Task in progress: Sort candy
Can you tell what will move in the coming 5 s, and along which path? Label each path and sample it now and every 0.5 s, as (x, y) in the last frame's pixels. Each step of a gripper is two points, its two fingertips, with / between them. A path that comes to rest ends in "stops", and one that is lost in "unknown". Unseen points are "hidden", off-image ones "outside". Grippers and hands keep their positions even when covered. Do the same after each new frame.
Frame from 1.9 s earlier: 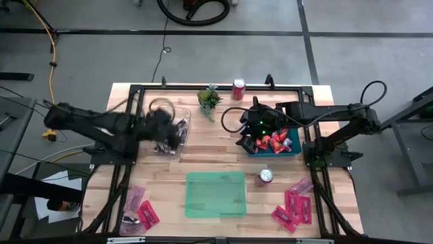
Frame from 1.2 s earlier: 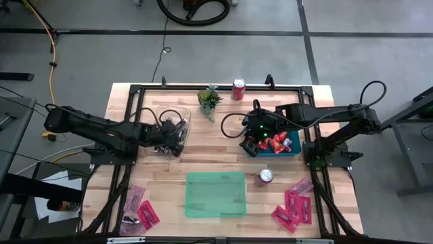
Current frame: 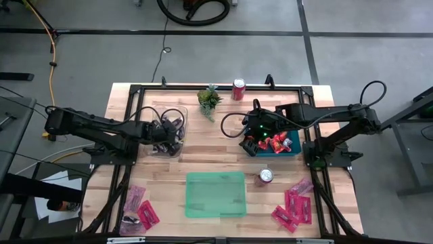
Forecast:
robot's left gripper: (174, 138)/(174, 138) (170, 135)/(174, 141) (157, 181)/(159, 191) (122, 210)/(123, 221) (128, 216)/(129, 227) (136, 217)/(136, 218) (174, 143)/(174, 143) (175, 133)/(175, 133) (166, 137)/(166, 137) (168, 136)/(168, 136) (162, 133)/(168, 135)

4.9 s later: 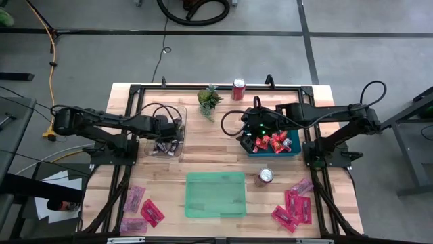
bright pink wrapper: (152, 213) (152, 213) (152, 213) (152, 213) (152, 213) hidden hidden (215, 180) (211, 192) (207, 192) (207, 189)
robot's left gripper: (164, 136)/(167, 137) (176, 129)/(182, 131) (175, 188)/(176, 196) (154, 208)/(150, 217) (154, 212)/(150, 221) (156, 214)/(156, 215) (182, 168)/(182, 168) (218, 177)/(218, 177) (213, 194)/(213, 194) (208, 189)/(208, 190) (209, 182)/(211, 190)
robot's right gripper: (237, 139)/(242, 130) (237, 140)/(242, 131) (240, 141)/(245, 132) (240, 141)/(245, 132) (240, 141)/(245, 132) (241, 141)/(245, 132) (243, 140)/(247, 130) (258, 134)/(261, 125) stops

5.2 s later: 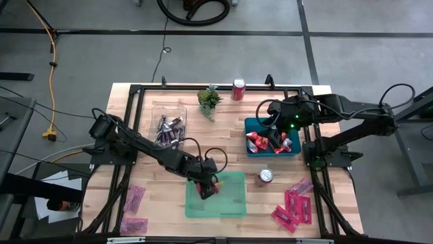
robot's left gripper: (211, 179)/(214, 186) (213, 178)/(216, 185) (213, 178)/(215, 186) (214, 157)/(216, 165) (214, 151)/(217, 159) (214, 151)/(218, 159) (218, 146)/(221, 153) (215, 136)/(218, 144) (213, 134)/(215, 142) (186, 174)/(188, 183) (139, 189)/(145, 194)

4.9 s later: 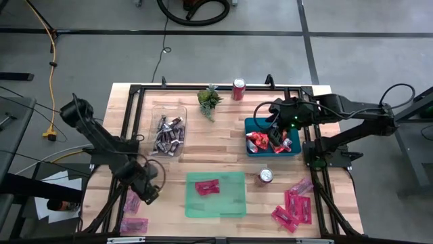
translucent pale pink wrapper: (133, 199) hidden hidden hidden hidden (210, 197) stops
robot's left gripper: (143, 188)/(148, 195) (135, 192)/(142, 195) (142, 195)/(143, 196) (171, 188)/(171, 188) (212, 190)/(212, 190) (213, 199)/(213, 200) (210, 189)/(210, 197) (205, 150)/(208, 161) (185, 135)/(189, 144) stops
robot's right gripper: (260, 131)/(265, 122) (260, 129)/(265, 120) (260, 127)/(265, 118) (260, 127)/(265, 118) (260, 128)/(265, 118) (260, 128)/(264, 118) (260, 130)/(264, 120) (274, 165)/(277, 156) (299, 205)/(302, 195) (292, 201)/(295, 191) (293, 201)/(294, 198)

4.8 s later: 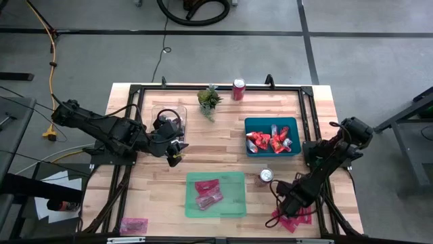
translucent pale pink wrapper: (134, 226) (134, 226) (134, 226) (134, 226) (134, 226) (134, 226) (134, 226) (134, 226) (134, 227) hidden (210, 184)
bright pink wrapper: hidden (294, 201) (268, 194) (227, 195) (222, 205) stops
robot's left gripper: (184, 135)/(188, 144) (184, 134)/(188, 144) (184, 131)/(188, 141) (185, 131)/(190, 141) (187, 134)/(192, 143) (186, 153)/(188, 162) (150, 203)/(153, 213) (132, 222)/(138, 230) (135, 227)/(140, 235) (170, 196)/(170, 196) (218, 190)/(218, 190)
robot's right gripper: (293, 203)/(296, 193) (295, 198)/(296, 198) (270, 186)/(270, 186) (222, 187)/(222, 187) (222, 200)/(221, 193) (242, 197)/(242, 184) (283, 168)/(285, 155) (287, 164)/(289, 151) stops

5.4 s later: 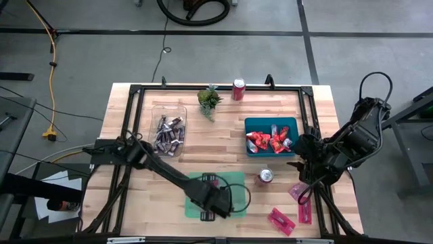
translucent pale pink wrapper: (301, 188) (301, 188) (301, 188) hidden hidden hidden hidden hidden (227, 196) stops
robot's left gripper: (212, 195)/(212, 195) (211, 192)/(211, 198) (207, 167)/(210, 178) (191, 152)/(196, 162) (190, 147)/(195, 157) (181, 141)/(185, 151) (178, 129)/(184, 139) (177, 127)/(183, 137) (178, 127)/(184, 137) (179, 127)/(185, 137) (179, 134)/(184, 144)
robot's right gripper: (288, 163)/(290, 150) (288, 163)/(290, 150) (294, 194)/(295, 182) (294, 193)/(301, 185) (294, 192)/(303, 186) (297, 188)/(297, 188) (276, 170)/(276, 170) (228, 195)/(228, 195) (226, 197)/(226, 197) (229, 197)/(227, 185) (278, 215)/(279, 200)

